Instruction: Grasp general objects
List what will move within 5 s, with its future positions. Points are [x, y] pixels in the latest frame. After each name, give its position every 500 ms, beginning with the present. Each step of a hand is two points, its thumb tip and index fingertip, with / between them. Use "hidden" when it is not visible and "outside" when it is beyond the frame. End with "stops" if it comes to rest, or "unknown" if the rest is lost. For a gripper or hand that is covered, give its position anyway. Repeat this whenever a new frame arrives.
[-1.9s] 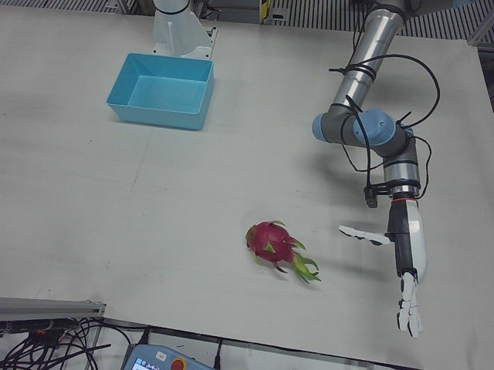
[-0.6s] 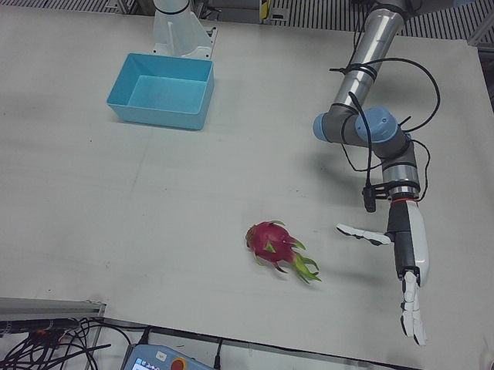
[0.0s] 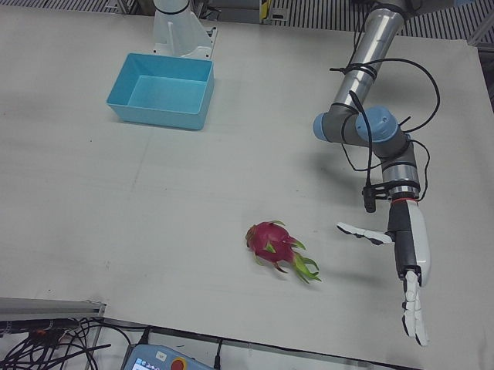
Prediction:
five-fingered robot hand: [337, 224]/[421, 345] [327, 216]/[409, 341] [313, 202]/[375, 321] [295, 183]/[325, 286] [279, 168]/[279, 256] [273, 183]/[266, 265] [268, 199]/[253, 275] [269, 205]/[252, 277] [272, 208]/[258, 275] stops

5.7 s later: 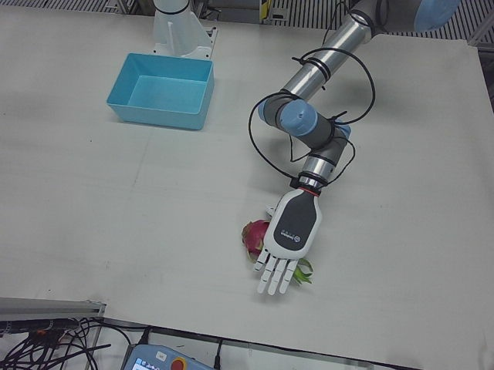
pink dragon fruit: [273, 247] [272, 244] [271, 242] [268, 237] [252, 207] [235, 178] [217, 139] [191, 99] [170, 68] stops
five-fingered robot hand: [268, 208]/[255, 270] [261, 206]/[257, 266] [255, 204]/[259, 263] [249, 200]/[258, 257] [241, 165]/[239, 230] [234, 130]/[219, 203] [225, 95]/[196, 156] [206, 62]/[168, 111] [190, 35]/[144, 72] [186, 28]/[134, 54] [181, 21]/[125, 36]

